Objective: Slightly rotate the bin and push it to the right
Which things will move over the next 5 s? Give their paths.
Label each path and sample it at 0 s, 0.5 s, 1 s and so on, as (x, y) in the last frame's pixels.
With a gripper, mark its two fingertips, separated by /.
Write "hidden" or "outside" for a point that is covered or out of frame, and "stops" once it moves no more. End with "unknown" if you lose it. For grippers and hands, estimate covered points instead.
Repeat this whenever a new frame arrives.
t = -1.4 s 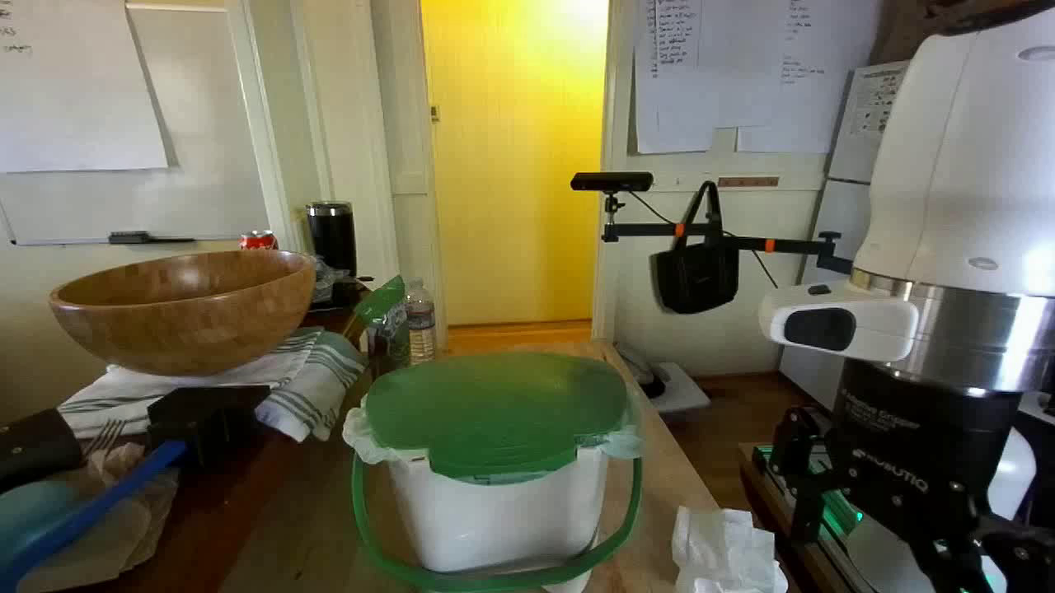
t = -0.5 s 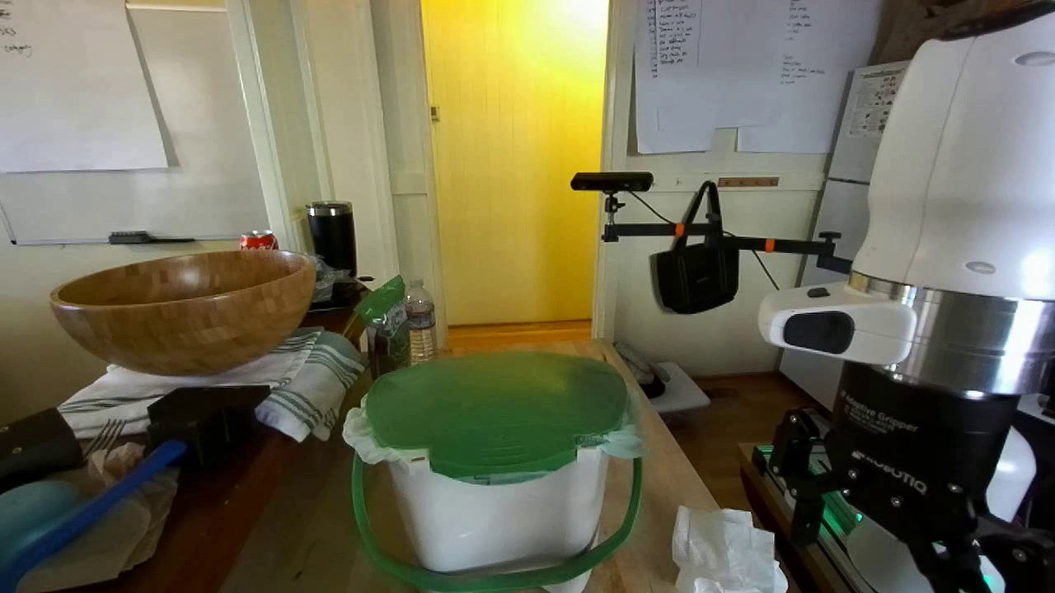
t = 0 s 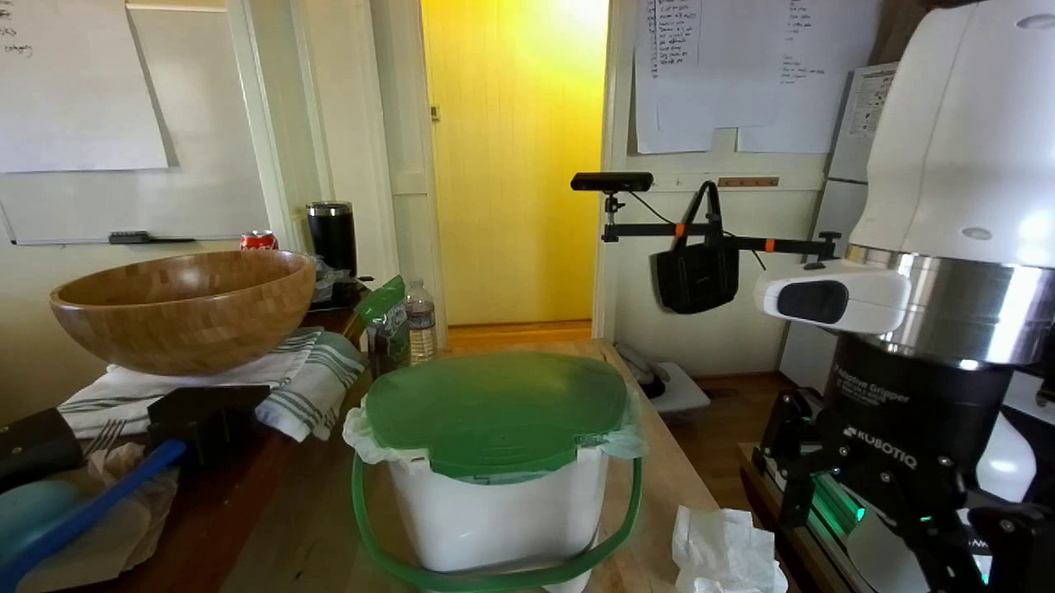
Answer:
gripper: (789, 526)/outside (775, 490)/outside (734, 440)/(833, 529) (707, 410)/(796, 490) (693, 397)/(774, 477) (628, 352)/(674, 419) (591, 353)/(621, 418) (584, 373)/(613, 442) (577, 370)/(607, 442) stops

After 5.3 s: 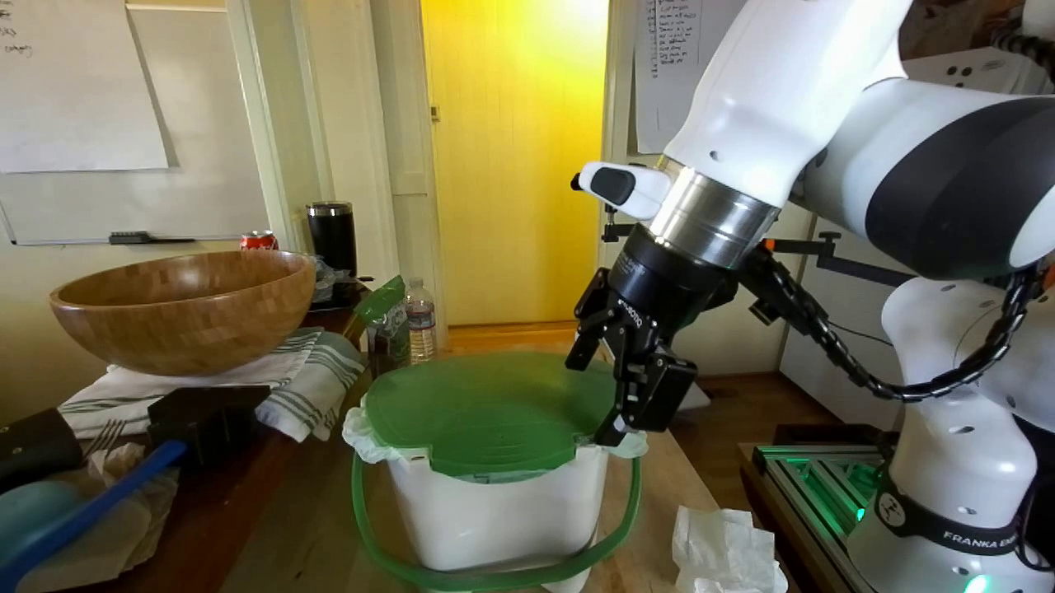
white bin with green lid: (496, 474) (496, 474) (496, 474) (496, 474) (495, 473) (492, 468) (490, 460) (488, 453) (481, 444) (478, 439) (474, 432)
gripper: (572, 370)/(601, 439) (572, 369)/(603, 438) (579, 382)/(620, 455) (574, 379)/(613, 451) (558, 382)/(596, 456) (557, 374)/(589, 442) (560, 362)/(588, 425) (563, 350)/(590, 408) (560, 334)/(584, 385) (563, 326)/(586, 376) (566, 314)/(585, 359)

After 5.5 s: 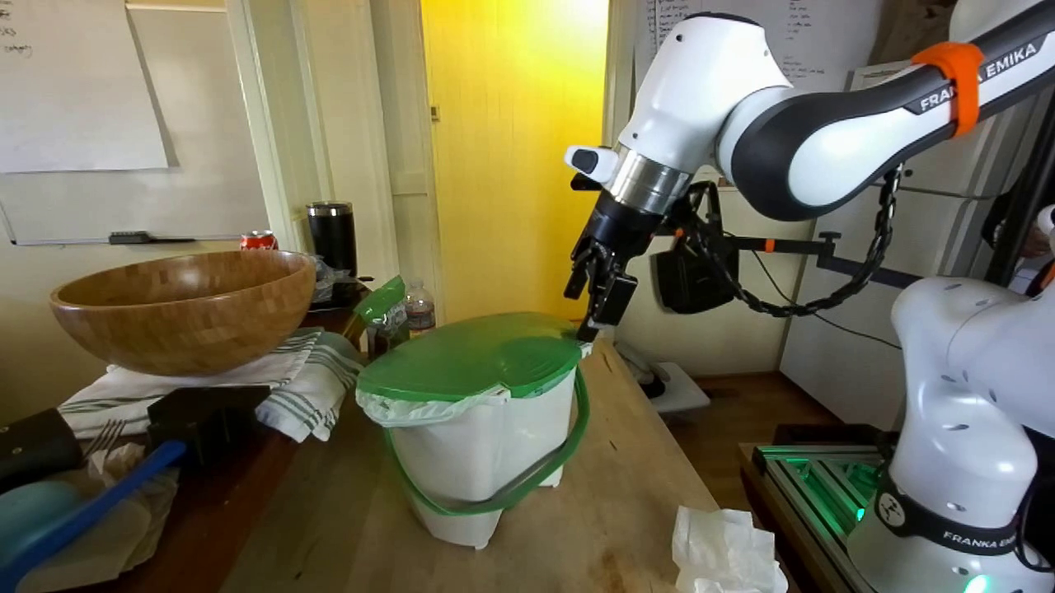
white bin with green lid: (473, 425) (473, 425) (473, 425) (473, 425) (473, 425) (473, 425) (473, 425) (476, 423) (482, 418) (486, 413) (488, 406)
gripper: (569, 299)/(582, 339) (576, 295)/(592, 335) (583, 308)/(610, 353) (550, 319)/(573, 368) (530, 335)/(544, 389) (507, 337)/(503, 390) (494, 348)/(478, 397) (500, 347)/(483, 397) (526, 344)/(516, 398) (545, 341)/(542, 397) (553, 330)/(557, 386)

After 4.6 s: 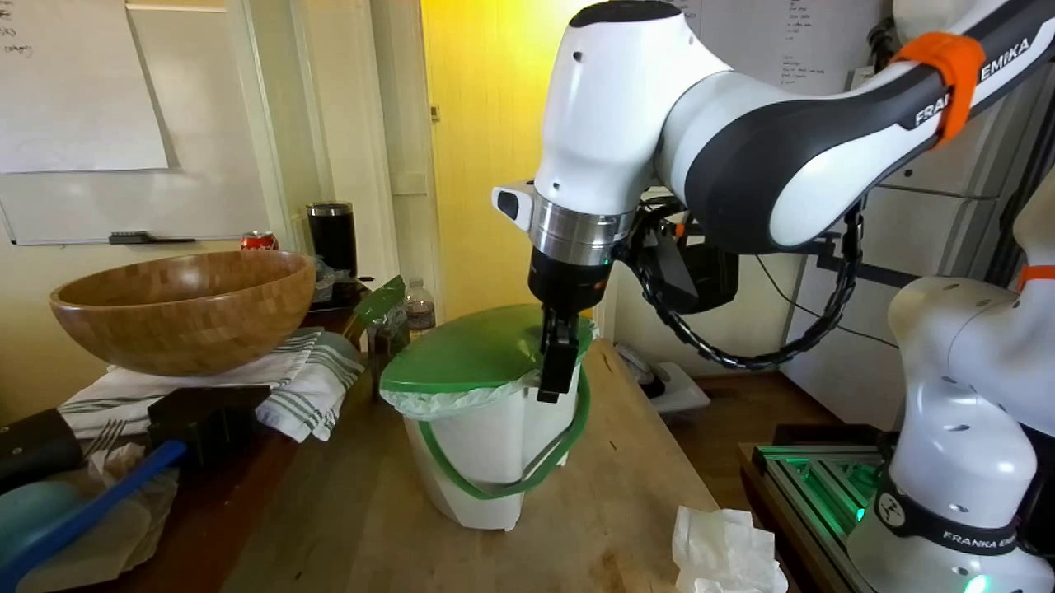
white bin with green lid: (486, 412) (489, 405) (494, 397) (500, 391) (503, 389) stops
gripper: (547, 340)/(545, 396) (554, 327)/(559, 382) (562, 308)/(570, 362) (573, 301)/(585, 353) (583, 292)/(596, 342) (592, 280)/(606, 328) (594, 276)/(613, 324) (586, 278)/(606, 329) (555, 299)/(573, 350) stops

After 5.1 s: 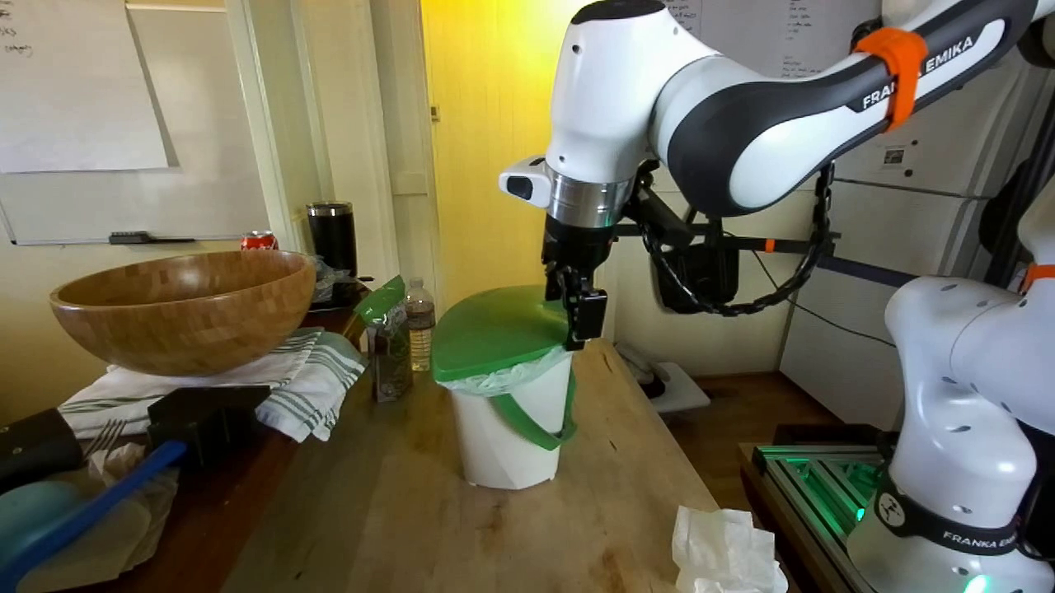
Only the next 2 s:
gripper: (552, 299)/(572, 346) (556, 294)/(577, 336) (563, 286)/(587, 327) (578, 258)/(603, 298) (590, 228)/(613, 266)

